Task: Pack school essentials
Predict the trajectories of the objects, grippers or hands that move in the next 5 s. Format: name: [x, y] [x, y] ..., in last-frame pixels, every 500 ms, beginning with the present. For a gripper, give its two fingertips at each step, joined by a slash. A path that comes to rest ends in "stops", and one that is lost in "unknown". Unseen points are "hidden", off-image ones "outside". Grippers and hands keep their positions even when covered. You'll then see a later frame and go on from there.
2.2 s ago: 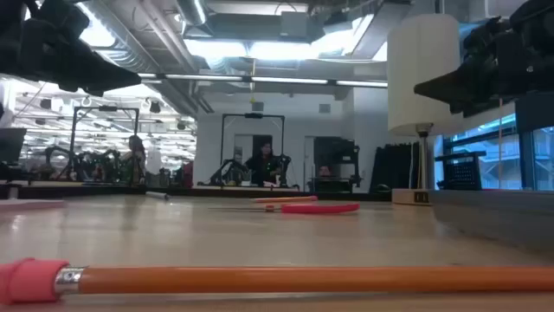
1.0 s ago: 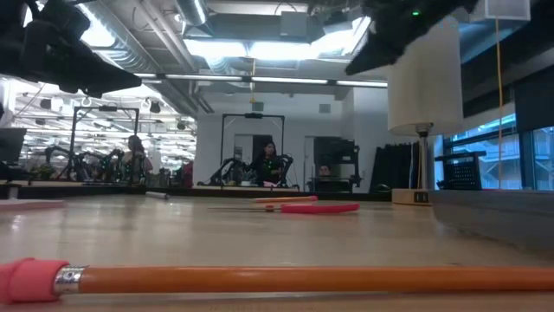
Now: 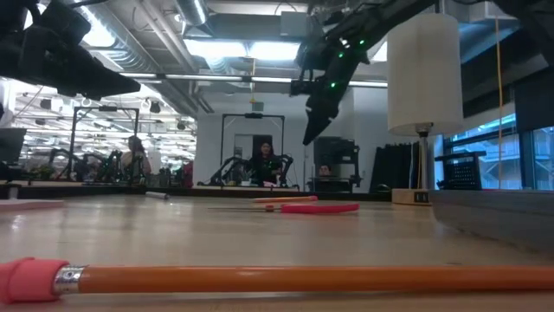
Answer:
orange pencil with pink eraser: [285, 199] [285, 199] [285, 199] [285, 199] [285, 199] [285, 199] [288, 200] [291, 200] [297, 200] [305, 201] [310, 201]
robot's right gripper: [304, 144]/[305, 142] [305, 152]/[306, 147] [305, 167]/[305, 166] [313, 190]/[311, 187] [311, 190]/[310, 187] [306, 192]/[305, 189] [304, 200]/[303, 197] [306, 202]/[304, 198] [301, 196]/[300, 195] [324, 198]/[320, 195] [311, 183]/[309, 181]

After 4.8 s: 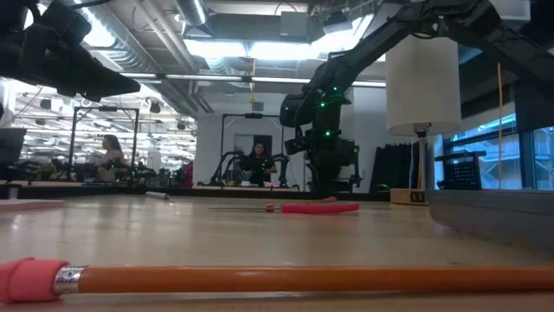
orange pencil with pink eraser: [310, 201] [310, 201] [310, 201] [310, 201] [310, 201] [310, 201] [310, 201] [312, 200] [311, 197] [306, 182] [301, 173]
robot's right gripper: [318, 197]/[315, 195] [316, 167]/[312, 166] [332, 184]/[328, 183] [325, 191]/[321, 190] [327, 197]/[322, 195] [325, 202]/[320, 200] [325, 202]/[322, 200] [325, 202]/[323, 202] [325, 201]/[324, 200] [320, 184]/[319, 184] [317, 177]/[316, 177]

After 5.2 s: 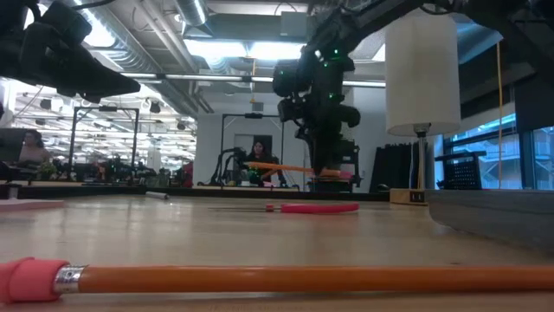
orange pencil with pink eraser: [299, 170] [319, 121] [354, 76] [430, 50] [480, 26] hidden hidden hidden hidden hidden hidden
robot's left gripper: [139, 88]/[137, 87] [139, 89]/[137, 87] [143, 92]/[140, 91] [164, 74]/[161, 72] [198, 34]/[194, 31] outside outside stops
robot's right gripper: [315, 171]/[314, 172] [330, 125]/[329, 126] [380, 83]/[378, 85] [465, 57]/[461, 60] outside outside outside outside outside outside outside

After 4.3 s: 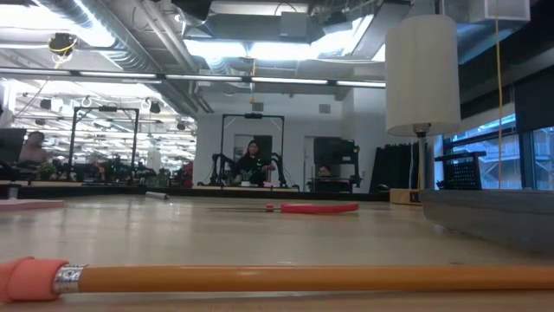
robot's left gripper: outside outside outside outside [212, 14]/[208, 9] [179, 59]/[175, 53] [112, 25]/[101, 17] outside outside outside outside
robot's right gripper: outside outside outside outside [517, 35]/[494, 47] [400, 69]/[390, 78] outside outside [120, 25]/[127, 45] [70, 85]/[106, 106] [13, 184]/[74, 177]

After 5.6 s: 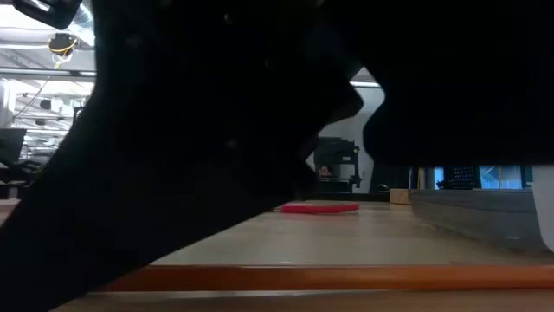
orange pencil with pink eraser: [277, 279] [277, 276] [245, 263] [240, 252] [246, 199] [272, 99] [356, 9] [448, 9] hidden hidden hidden
robot's right gripper: outside/[39, 277] outside/[60, 290] outside/[63, 304] [42, 301]/[56, 290] [58, 233]/[69, 229] [95, 107]/[103, 111] [240, 15]/[237, 26] [531, 4]/[504, 18] outside outside outside

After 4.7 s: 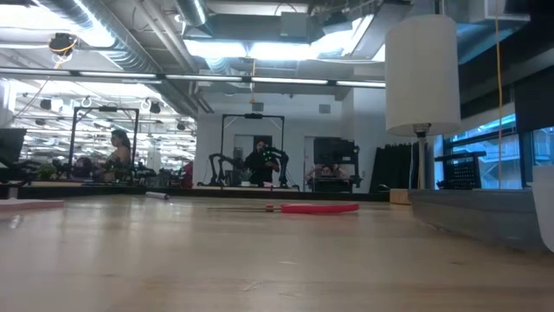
translucent white plastic container: [545, 206] [544, 212] [541, 212] [537, 208] stops
robot's left gripper: outside outside outside outside outside outside outside outside [186, 41]/[181, 37] [181, 49]/[177, 46] [184, 76]/[181, 75]
robot's right gripper: outside outside outside outside outside outside outside outside outside/[374, 8] [336, 138]/[330, 140] [322, 157]/[320, 158]

